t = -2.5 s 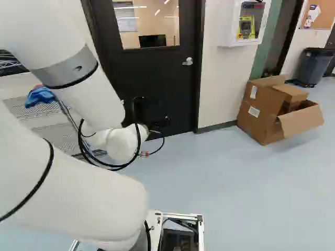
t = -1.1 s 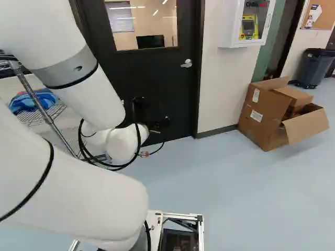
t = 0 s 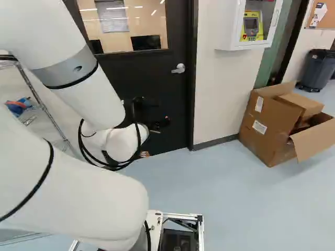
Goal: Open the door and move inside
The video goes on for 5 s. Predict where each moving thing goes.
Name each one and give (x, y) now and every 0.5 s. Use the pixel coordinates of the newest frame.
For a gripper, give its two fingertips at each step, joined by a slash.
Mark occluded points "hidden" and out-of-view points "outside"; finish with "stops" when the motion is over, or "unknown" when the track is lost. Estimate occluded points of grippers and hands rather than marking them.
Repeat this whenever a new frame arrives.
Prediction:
black door with window and lever handle: (133, 68) (130, 72) (127, 75) (122, 77) stops
black robot gripper: (169, 120)/(164, 119) (169, 120)/(164, 119) (169, 120)/(164, 119) (169, 119)/(164, 118) (171, 117)/(165, 116) (172, 111)/(167, 110) (173, 102)/(167, 101) (172, 94)/(166, 93) (170, 87)/(165, 86) (168, 79)/(163, 78) (167, 76)/(162, 76)

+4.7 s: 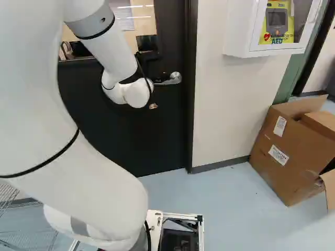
black robot gripper: (167, 76)/(162, 75) (167, 76)/(162, 76) (168, 79)/(163, 78) (169, 84)/(164, 84) (170, 89)/(165, 89) (170, 96)/(165, 96) (170, 98)/(165, 97) (170, 96)/(164, 95) (168, 90)/(163, 90) (168, 84)/(163, 83) (169, 76)/(163, 76)

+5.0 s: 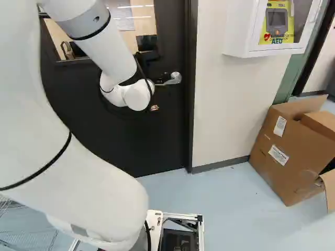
black robot gripper: (169, 76)/(163, 76) (170, 71)/(165, 70) (172, 73)/(166, 73) (173, 78)/(168, 77) (174, 83)/(168, 83) (174, 89)/(169, 89) (174, 94)/(169, 93) (175, 95)/(169, 95) (175, 94)/(170, 93) (173, 92)/(169, 92) (171, 91)/(167, 90)

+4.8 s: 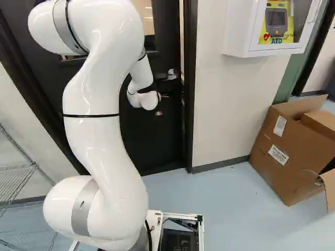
black door with window and lever handle: (116, 76) (115, 75) (113, 75) (111, 74) stops
black robot gripper: (172, 92)/(167, 91) (170, 90)/(165, 89) (168, 89)/(163, 88) (166, 88)/(161, 87) (164, 87)/(160, 86) (164, 87)/(160, 87) (164, 89)/(160, 88) (165, 90)/(160, 90) (166, 92)/(161, 92) (167, 95)/(163, 94) (169, 98)/(164, 97)

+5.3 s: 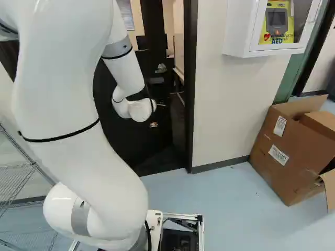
black door with window and lever handle: (108, 74) (108, 74) (108, 74) (108, 74) (108, 74) (109, 74) (116, 74) (120, 75) (125, 77) (129, 79) (130, 81)
black robot gripper: (170, 99)/(164, 99) (171, 103)/(166, 102) (172, 108)/(167, 107) (172, 109)/(167, 108) stops

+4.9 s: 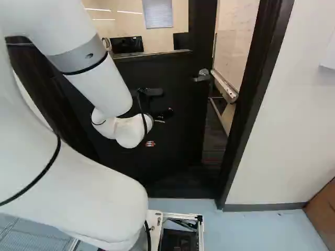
black door with window and lever handle: (130, 81) (129, 82) (128, 84) (128, 84) (128, 84) (128, 84) (127, 84) (125, 83) (122, 83) (119, 82) (115, 81)
black robot gripper: (172, 111)/(167, 110) (172, 111)/(167, 110) (172, 111)/(167, 110) (172, 111)/(167, 110) (173, 111)/(167, 110) (172, 111)/(167, 110) (170, 111)/(165, 109) (167, 110)/(162, 109) (163, 109)/(158, 108) (159, 107)/(154, 106) (155, 106)/(150, 105)

